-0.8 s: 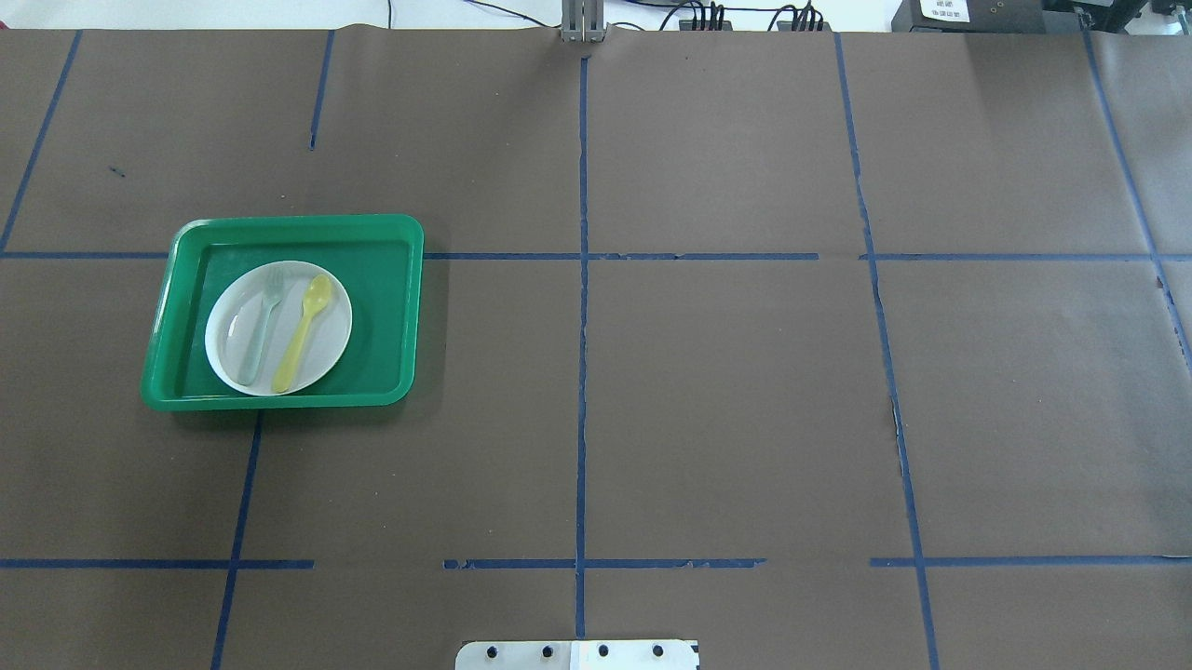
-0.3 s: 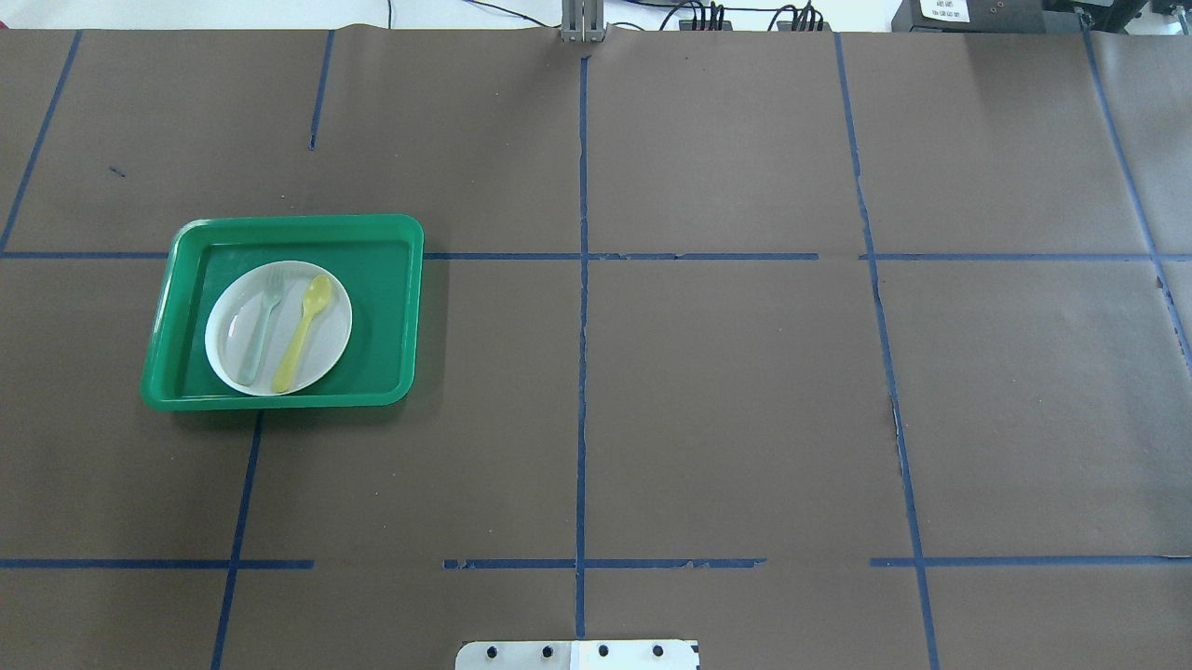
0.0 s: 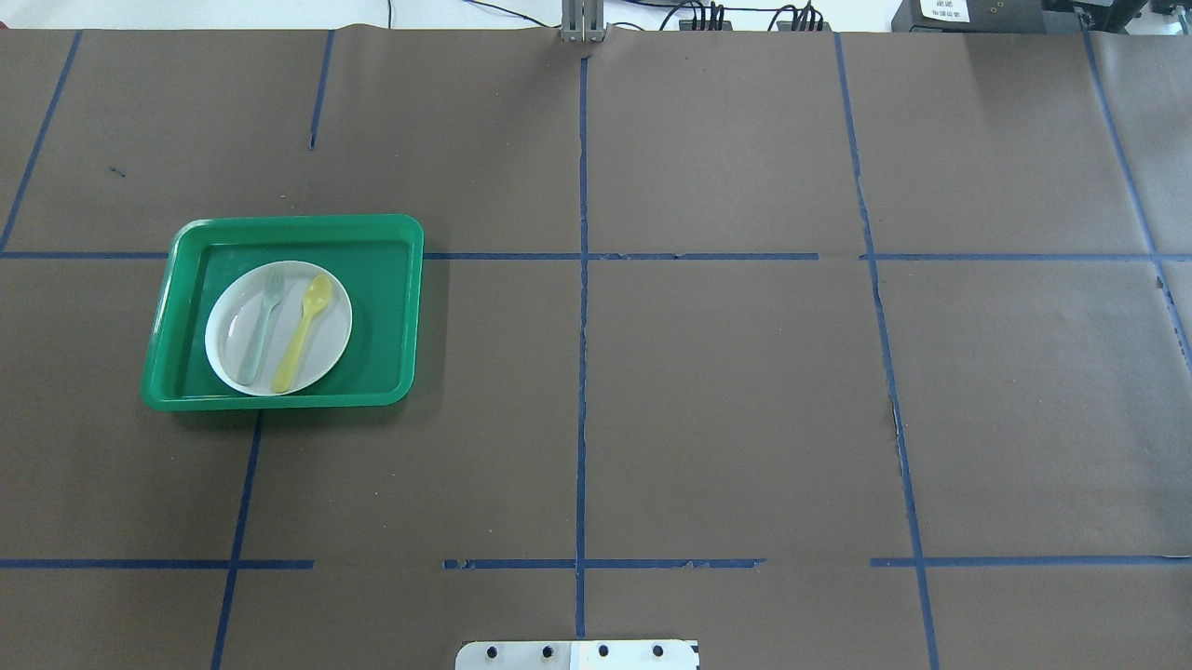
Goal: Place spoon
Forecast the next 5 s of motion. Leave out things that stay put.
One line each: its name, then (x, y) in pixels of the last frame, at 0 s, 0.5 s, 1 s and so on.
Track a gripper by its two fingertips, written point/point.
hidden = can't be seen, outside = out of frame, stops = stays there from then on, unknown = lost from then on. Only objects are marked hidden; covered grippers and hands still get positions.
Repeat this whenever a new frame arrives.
robot's left gripper: outside outside (104, 251)/(173, 264) (202, 281)/(266, 294) (246, 303)/(295, 314) (264, 314)/(307, 324) (272, 326)/(314, 336) (276, 333)/(318, 344) (278, 337)/(315, 346) (290, 341)/(305, 345) (292, 340)/(305, 343)

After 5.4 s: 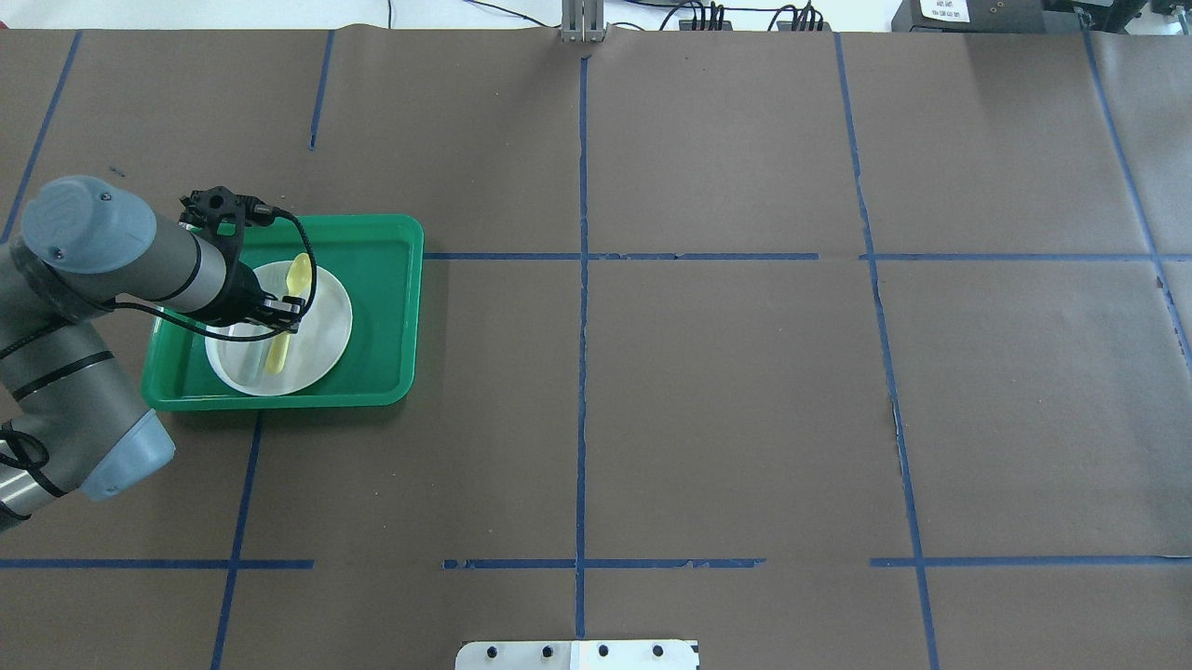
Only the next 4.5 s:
yellow plastic spoon: (290, 309) (317, 286) (338, 293) (358, 304) (378, 315) stops
robot's left gripper: (281, 324)/(294, 326) (306, 299)/(320, 298) (357, 313)/(370, 312) (368, 326)/(384, 325) (360, 322)/(388, 320) (295, 280)/(362, 274) (94, 212)/(172, 222) outside outside outside

